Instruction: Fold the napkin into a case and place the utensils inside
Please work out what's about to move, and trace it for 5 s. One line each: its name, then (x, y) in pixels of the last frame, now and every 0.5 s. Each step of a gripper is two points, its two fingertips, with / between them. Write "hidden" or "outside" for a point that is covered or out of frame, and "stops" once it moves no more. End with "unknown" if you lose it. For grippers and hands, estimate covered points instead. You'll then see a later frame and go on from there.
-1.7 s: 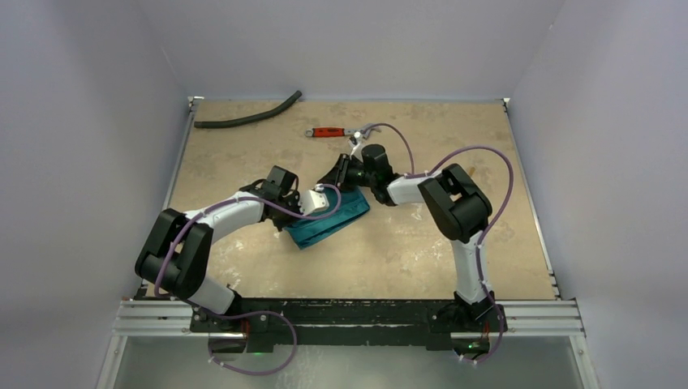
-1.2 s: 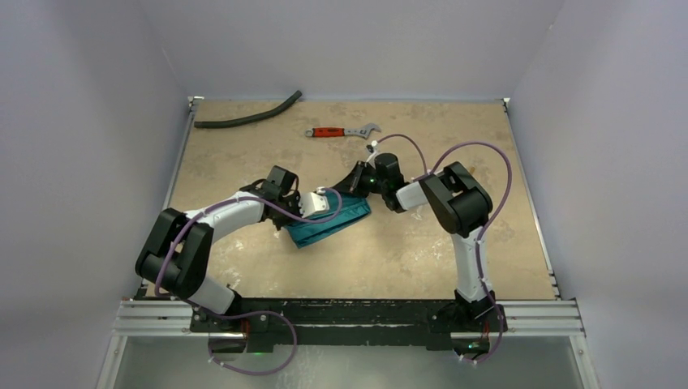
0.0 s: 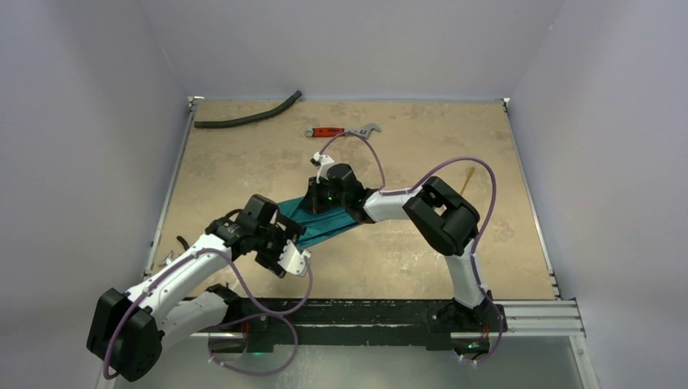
robot's left gripper: (297, 229)/(283, 257) (305, 235)/(294, 254) (307, 230)/(301, 238) (301, 237)/(300, 238) (300, 243)/(300, 244) (300, 243)/(299, 245) (299, 246)/(298, 247) (297, 245)/(296, 246) (295, 243)/(294, 244) (301, 241)/(301, 242) (304, 244)/(303, 245)
robot's right gripper: (300, 204)/(300, 204) (307, 210)/(307, 210) (308, 212)/(308, 212) (309, 214)/(309, 214) (319, 218)/(326, 210) (332, 226)/(341, 208) (320, 255)/(325, 235) (308, 256)/(314, 237) (305, 254)/(312, 235) (327, 241)/(340, 218) (324, 256)/(333, 231)

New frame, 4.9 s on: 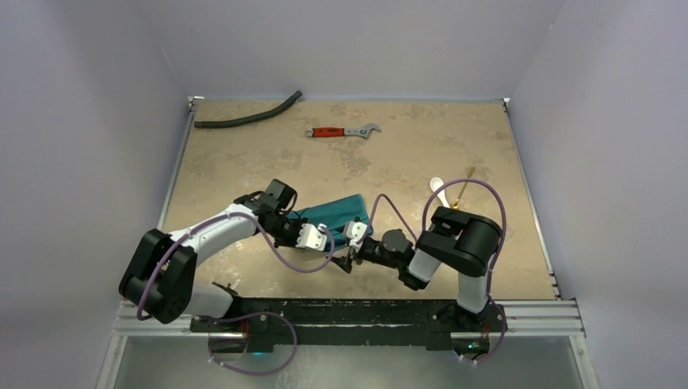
robot's left gripper: (303, 244)/(303, 245) (306, 240)/(305, 241) (305, 241)/(305, 242) (305, 238)/(303, 243) (301, 225)/(293, 255) (300, 224)/(294, 255) (306, 216)/(302, 247) (305, 204)/(305, 237) (296, 201)/(299, 234) stops
robot's right gripper: (325, 255)/(334, 230) (311, 252)/(318, 227) (308, 246)/(313, 231) (309, 242)/(310, 240) (309, 243)/(309, 243) (307, 241)/(307, 241) (306, 237)/(306, 237) (306, 239)/(306, 239) (306, 241)/(306, 241) (306, 247)/(306, 245) (304, 251)/(305, 248)

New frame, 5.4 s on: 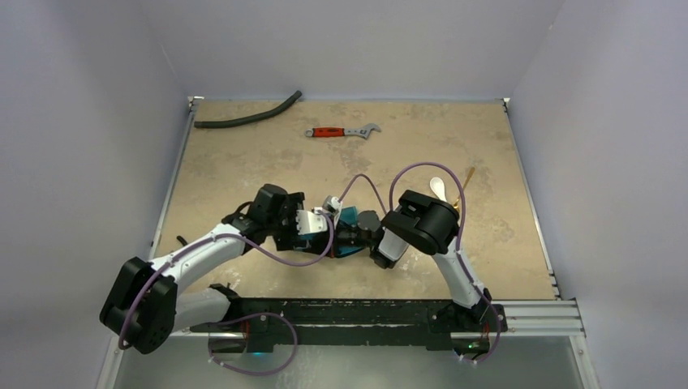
teal cloth napkin: (329, 231) (326, 229) (324, 229) (322, 232) (319, 235) (315, 234) stops
robot's left gripper: (293, 206)/(298, 238) (286, 201)/(295, 232) (284, 205)/(293, 235) (283, 210)/(291, 234) (282, 216)/(287, 233) (282, 221)/(286, 230) (269, 201)/(285, 228) (271, 206)/(288, 227) (273, 216)/(282, 228) (274, 219)/(278, 226) (278, 218)/(279, 219)

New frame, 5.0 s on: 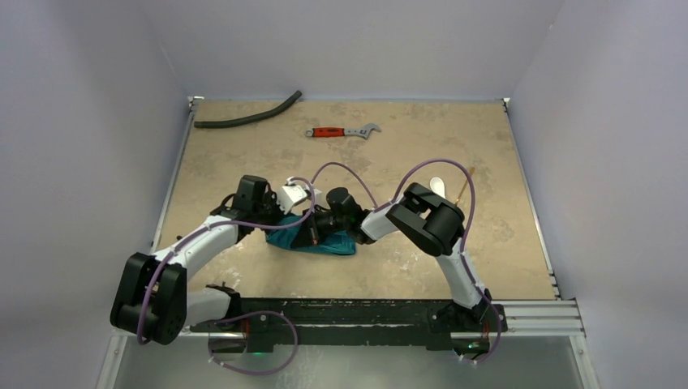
robot's left gripper: (279, 218)/(280, 219) (280, 222)/(280, 223) (279, 224)/(279, 225) (280, 225)/(281, 226) (282, 225)/(282, 226) (280, 212)/(285, 224) (281, 208)/(286, 226) (277, 213)/(283, 227) (280, 219)/(286, 231) stops

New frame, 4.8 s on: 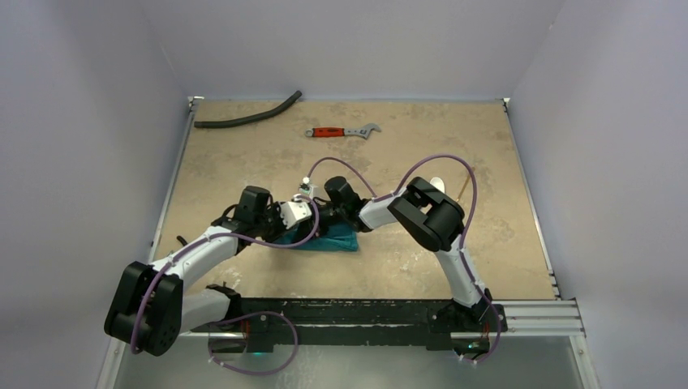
robot's left gripper: (281, 224)/(285, 231) (284, 224)/(287, 230) (284, 222)/(288, 230) (278, 206)/(291, 223) (277, 219)/(285, 230) (282, 221)/(284, 224) stops
robot's right gripper: (293, 243)/(295, 242) (293, 236)/(295, 235) (291, 231)/(291, 231) (295, 237)/(295, 237) (296, 237)/(296, 237) (296, 236)/(296, 236) (296, 237)/(296, 237) (296, 238)/(296, 238) (296, 238)/(296, 238) (297, 236)/(297, 236) (299, 228)/(299, 228)

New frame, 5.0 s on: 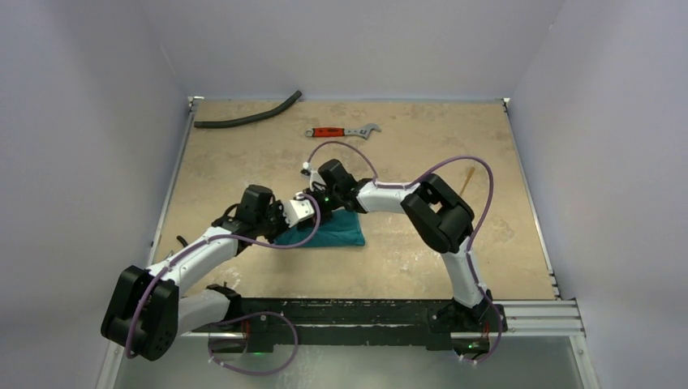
teal cloth napkin: (320, 229) (318, 226) (317, 231) (314, 231) (311, 233) (311, 233) (312, 237) (313, 242) (314, 246) (315, 242) (316, 238)
robot's right gripper: (299, 227)/(299, 227) (298, 229)/(298, 229) (295, 231)/(295, 231) (292, 233)/(292, 233) stops

